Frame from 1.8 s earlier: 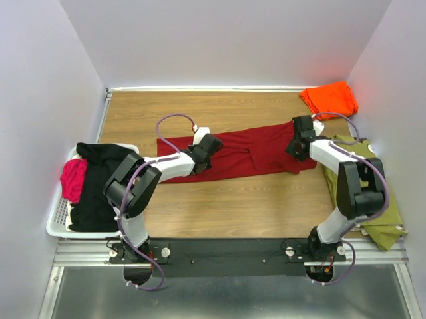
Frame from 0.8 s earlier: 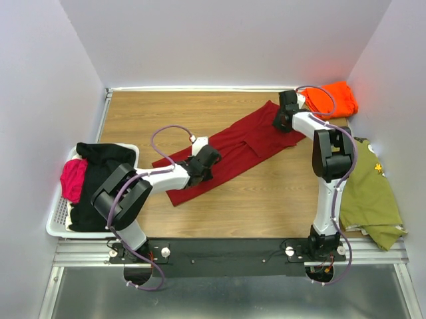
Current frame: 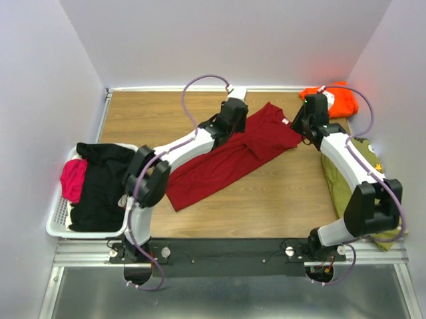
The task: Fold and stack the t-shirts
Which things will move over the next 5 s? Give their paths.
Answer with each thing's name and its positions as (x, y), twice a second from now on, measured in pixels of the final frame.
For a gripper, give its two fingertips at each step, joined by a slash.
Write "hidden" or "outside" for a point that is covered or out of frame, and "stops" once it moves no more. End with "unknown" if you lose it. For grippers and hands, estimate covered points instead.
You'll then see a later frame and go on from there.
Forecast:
dark red t-shirt: (229, 156) (229, 156) (228, 156) (220, 154) (211, 151) (207, 151) (209, 158) (223, 172) (235, 181) (237, 181) (238, 178)
robot's left gripper: (231, 119)/(241, 121) (241, 116)/(255, 120) (248, 130)/(258, 134) (233, 124)/(243, 124) (207, 118)/(216, 117) (197, 100)/(207, 99) (187, 109)/(198, 108) (185, 113)/(196, 111) (184, 139)/(195, 137) (207, 165)/(218, 165) (229, 180)/(241, 182)
robot's right gripper: (293, 124)/(300, 127) (293, 146)/(300, 149) (285, 152)/(291, 155) (250, 163)/(257, 164) (203, 180)/(210, 178) (185, 195)/(191, 192) (202, 203)/(208, 201) (232, 219)/(238, 218) (256, 221)/(263, 222) (248, 198)/(255, 199) (257, 190)/(265, 191)

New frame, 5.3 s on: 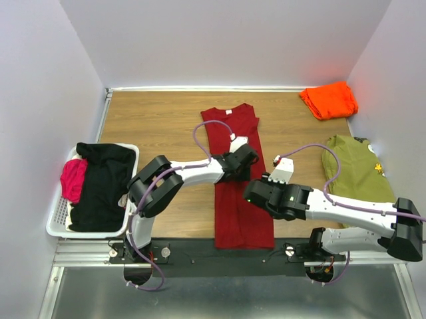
dark red t-shirt: (238, 175) (230, 156) (228, 152) (228, 152) (228, 152) (228, 152) (228, 153) (229, 161) (228, 154) (228, 141) (228, 137)
robot's left gripper: (233, 174)/(245, 175) (222, 153)/(234, 151) (211, 156)/(223, 156) (197, 187)/(209, 187) (192, 198)/(204, 198) (198, 205)/(209, 205) (204, 212)/(204, 212) (205, 224)/(205, 224) (204, 207)/(204, 207) (200, 177)/(200, 177) (207, 149)/(207, 149)
robot's right gripper: (261, 189)/(269, 191) (265, 187)/(274, 189) (263, 187)/(272, 188) (251, 198)/(259, 199) (248, 208)/(253, 209) (246, 208)/(251, 209) (249, 212)/(249, 212) (253, 220)/(253, 220) (249, 196)/(249, 196) (253, 178)/(253, 178) (257, 160)/(257, 160)

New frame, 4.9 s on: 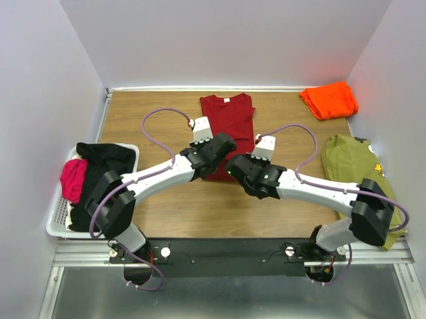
dark red t-shirt: (228, 138) (228, 136) (228, 134) (228, 128) stops
robot's left gripper: (206, 151)/(206, 151) (206, 138)/(206, 138) (205, 136)/(205, 136) (202, 126)/(208, 125) (196, 126)/(204, 125) (205, 134)/(211, 134) (209, 130)/(214, 130) (209, 117)/(214, 116) (194, 133)/(201, 132) (196, 152)/(205, 152) (198, 159)/(206, 159)
robot's right gripper: (257, 162)/(257, 162) (256, 143)/(256, 143) (252, 139)/(252, 139) (250, 129)/(256, 130) (253, 125)/(261, 126) (246, 140)/(254, 141) (241, 137)/(248, 138) (246, 119)/(252, 120) (259, 130)/(269, 131) (259, 166)/(269, 167) (254, 163)/(263, 164)

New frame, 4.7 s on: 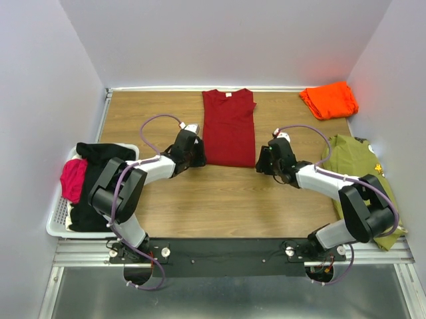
dark red t-shirt: (228, 128) (228, 129) (228, 130) (229, 136) (229, 145) (228, 150) (228, 149) (228, 141) (228, 138) (227, 133) (227, 128)
robot's left gripper: (197, 159)/(206, 159) (199, 158)/(207, 158) (202, 158)/(202, 158) (199, 167)/(199, 167) (203, 173)/(203, 173) (200, 187)/(200, 187) (200, 174)/(200, 174) (198, 153)/(198, 153) (197, 130)/(197, 130) (200, 112)/(200, 112) (199, 106)/(205, 104)
robot's right gripper: (257, 166)/(266, 167) (251, 163)/(260, 165) (251, 163)/(251, 163) (257, 169)/(257, 169) (261, 174)/(261, 174) (258, 182)/(258, 182) (261, 170)/(261, 170) (260, 151)/(260, 151) (259, 129)/(259, 129) (255, 117)/(255, 117) (254, 114)/(254, 114)

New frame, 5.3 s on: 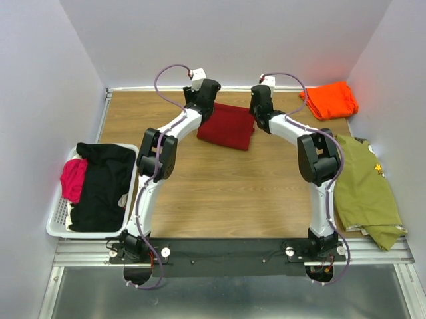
dark red t-shirt: (226, 126) (226, 126) (225, 127) (224, 127) (223, 128) (218, 132) (217, 132) (215, 134) (213, 135) (216, 136) (220, 138)
robot's left gripper: (189, 101)/(201, 98) (195, 109)/(207, 107) (206, 125)/(215, 124) (196, 133)/(204, 131) (195, 137)/(202, 134) (188, 142)/(195, 139) (197, 135)/(205, 133) (200, 148)/(208, 147) (197, 151)/(205, 148) (188, 156)/(196, 153) (176, 146)/(185, 142)
robot's right gripper: (254, 106)/(260, 107) (244, 114)/(250, 115) (236, 128)/(242, 129) (235, 135)/(240, 136) (235, 136)/(240, 136) (236, 137)/(241, 138) (233, 134)/(238, 134) (230, 144)/(234, 144) (231, 146)/(235, 147) (232, 147)/(235, 147) (236, 145)/(249, 146)

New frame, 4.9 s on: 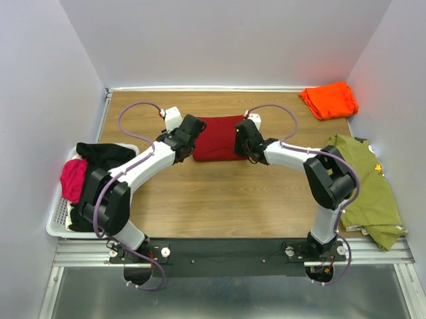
dark red t-shirt: (220, 138) (220, 138) (220, 138) (217, 139) (213, 141) (230, 135) (253, 124) (285, 103) (306, 93) (322, 91) (330, 90)
robot's left gripper: (176, 147)/(185, 144) (177, 143)/(185, 140) (177, 141)/(186, 138) (177, 139)/(186, 136) (177, 140)/(186, 137) (177, 140)/(185, 137) (177, 139)/(185, 137) (180, 138)/(188, 135) (188, 133)/(196, 131) (190, 135)/(198, 133) (191, 135)/(199, 133)
robot's right gripper: (236, 148)/(245, 148) (250, 134)/(265, 136) (240, 137)/(252, 139) (231, 139)/(238, 139) (232, 146)/(232, 146) (241, 143)/(241, 143) (276, 124)/(276, 124) (301, 96)/(301, 96) (322, 85)/(322, 85) (344, 84)/(344, 84) (354, 86)/(354, 86)

